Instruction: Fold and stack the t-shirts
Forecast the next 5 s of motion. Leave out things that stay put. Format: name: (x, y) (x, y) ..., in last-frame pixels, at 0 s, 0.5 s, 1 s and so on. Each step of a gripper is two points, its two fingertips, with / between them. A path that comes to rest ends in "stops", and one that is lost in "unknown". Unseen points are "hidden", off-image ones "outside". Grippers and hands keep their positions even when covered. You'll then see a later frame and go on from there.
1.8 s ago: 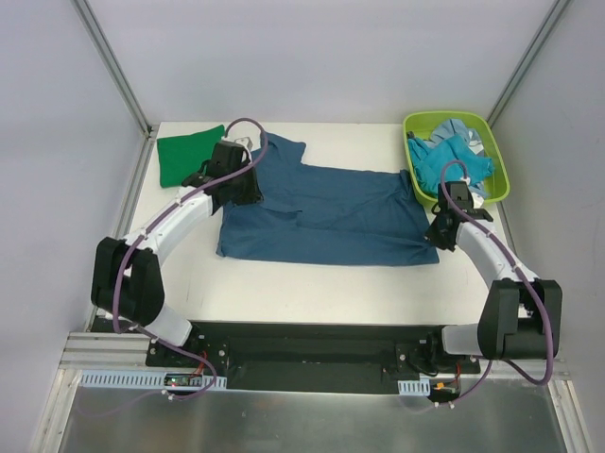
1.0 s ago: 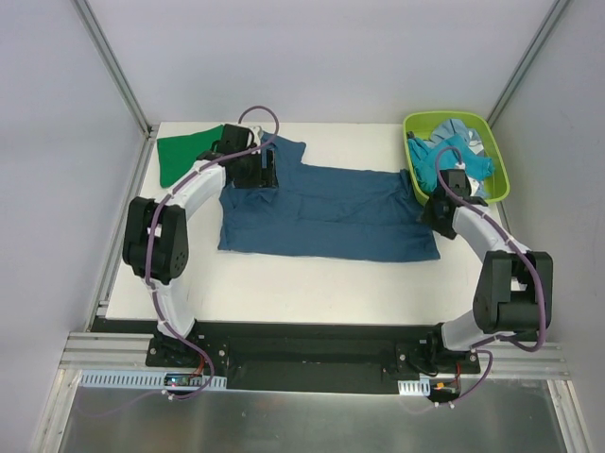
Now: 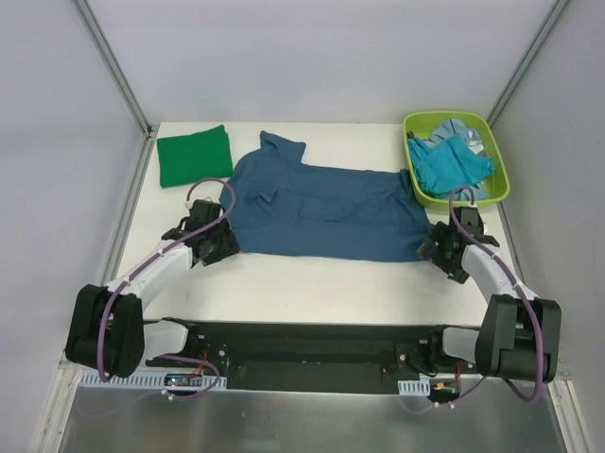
dark blue t-shirt: (321, 207) (321, 207) (321, 207) (322, 205) (324, 203) (327, 220) (327, 224) (328, 231) (329, 237) stops
robot's left gripper: (221, 257)/(237, 250) (217, 249)/(223, 247) (222, 249)/(223, 249) (222, 234)/(223, 234) (213, 208)/(214, 209) (233, 239)/(234, 239) (221, 263)/(222, 263) (194, 284)/(220, 270) (209, 262)/(236, 245) (244, 273)/(273, 263) (201, 282)/(231, 267)
robot's right gripper: (423, 257)/(448, 274) (422, 251)/(445, 268) (423, 250)/(435, 260) (428, 249)/(428, 249) (456, 205)/(456, 205) (447, 242)/(447, 242) (451, 257)/(451, 258) (456, 265)/(458, 267) (443, 254)/(471, 276) (409, 254)/(433, 272) (418, 267)/(443, 287)

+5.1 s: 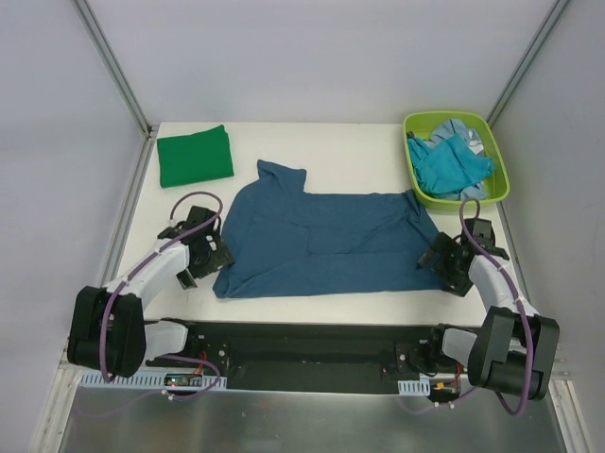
dark blue t-shirt: (329, 242) (325, 243) (312, 247) (299, 251) (294, 253) (296, 254) (316, 259) stops
robot's left gripper: (196, 283)/(226, 268) (243, 263)/(270, 252) (247, 282)/(274, 271) (209, 291)/(238, 274) (205, 268)/(235, 250) (226, 271)/(255, 256) (233, 274)/(261, 261) (230, 264)/(259, 251) (262, 186)/(291, 176) (280, 186)/(305, 177) (270, 169)/(297, 168)
robot's right gripper: (419, 267)/(444, 287) (408, 258)/(433, 274) (397, 261)/(423, 275) (419, 268)/(446, 286) (393, 262)/(421, 274) (383, 272)/(410, 284) (412, 273)/(437, 292) (419, 265)/(445, 284) (422, 252)/(448, 270) stops

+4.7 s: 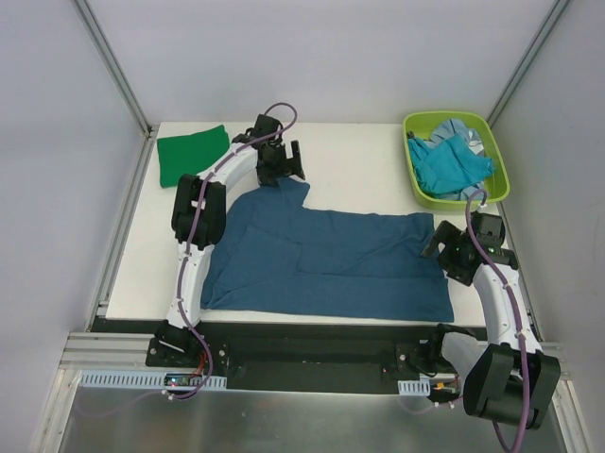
robot's left gripper: (279, 185)/(305, 178) (264, 158)/(292, 155) (262, 163)/(280, 157) (274, 169)/(282, 167) (258, 166)/(268, 165) (249, 164)/(266, 162) (243, 157)/(260, 155) (248, 166)/(256, 165) (258, 169)/(258, 169) (257, 175)/(257, 175) (256, 207)/(256, 207)
robot's right gripper: (421, 255)/(448, 272) (421, 255)/(448, 272) (422, 254)/(450, 271) (424, 255)/(452, 272) (423, 256)/(451, 273) (417, 255)/(445, 271) (399, 257)/(428, 268) (406, 254)/(436, 265) (408, 251)/(439, 262) (406, 230)/(437, 241) (382, 191)/(408, 197)

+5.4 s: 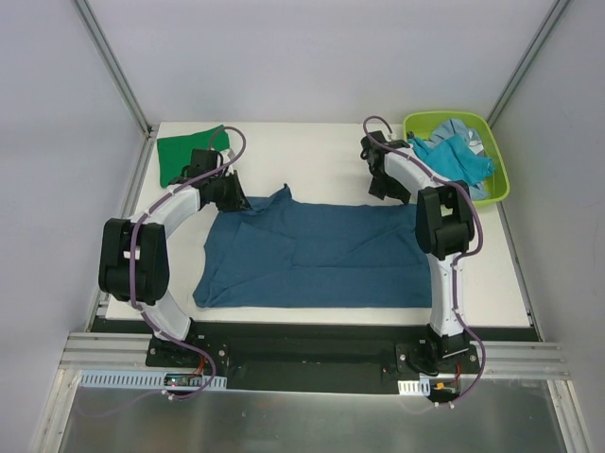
dark blue t-shirt: (317, 254) (317, 256) (317, 256) (318, 259) (319, 263) (321, 268) stops
robot's left gripper: (251, 207)/(252, 206) (242, 206)/(243, 206) (236, 206)/(237, 206) (235, 207)/(236, 207) (235, 214)/(235, 214) (222, 230)/(223, 230) (219, 253)/(220, 253) (217, 270)/(218, 269) (200, 290)/(225, 267) (242, 257)/(269, 241) (251, 264)/(278, 249)
robot's right gripper: (386, 198)/(407, 203) (394, 207)/(412, 211) (402, 210)/(418, 213) (414, 212)/(417, 213) (417, 216)/(417, 216) (418, 225)/(418, 225) (420, 236)/(420, 236) (422, 251)/(423, 251) (417, 262)/(449, 272) (371, 253)/(402, 258) (362, 258)/(391, 261)

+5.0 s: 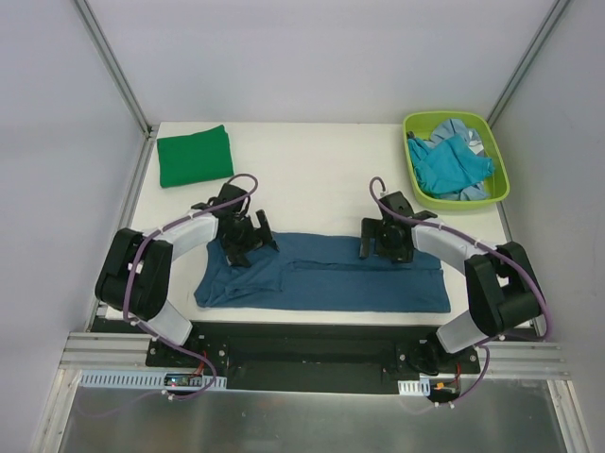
dark blue t-shirt: (321, 271) (324, 255) (324, 233) (324, 230) (324, 229) (324, 229) (324, 228) (324, 222) (324, 216) (324, 204) (324, 194)
robot's left gripper: (251, 264)/(278, 249) (292, 191)/(315, 175) (325, 162)/(341, 145) (327, 148)/(343, 132) (312, 191)/(336, 190) (281, 313)/(307, 312) (282, 326)/(299, 324) (290, 328)/(292, 327) (295, 312)/(296, 312) (293, 254)/(294, 254) (293, 211)/(294, 211)
robot's right gripper: (362, 258)/(391, 261) (349, 280)/(377, 281) (317, 303)/(339, 295) (329, 274)/(354, 271) (345, 292)/(367, 289) (347, 319)/(370, 321) (352, 314)/(369, 317) (358, 319)/(362, 319) (360, 317)/(360, 317) (359, 254)/(359, 254) (360, 206)/(360, 206)

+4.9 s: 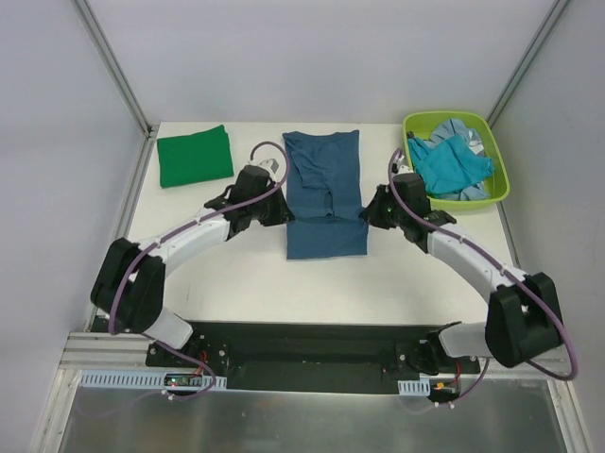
dark blue t-shirt: (324, 195) (324, 192) (324, 192) (324, 192) (324, 192) (324, 192) (324, 192) (323, 197) (320, 227) (320, 253) (321, 255)
robot's left gripper: (293, 217)/(294, 217) (294, 203)/(295, 203) (295, 204)/(296, 204) (279, 209)/(304, 203) (265, 240)/(291, 232) (284, 247)/(297, 242) (295, 244)/(296, 244) (290, 248)/(291, 248) (275, 262)/(275, 262) (271, 265)/(272, 265) (274, 248)/(275, 247)
robot's right gripper: (361, 215)/(361, 215) (357, 198)/(357, 198) (358, 200)/(358, 200) (347, 194)/(370, 202) (349, 224)/(373, 232) (360, 234)/(381, 249) (355, 235)/(365, 244) (357, 246)/(357, 246) (359, 273)/(359, 273) (361, 278)/(361, 278) (362, 255)/(362, 255)

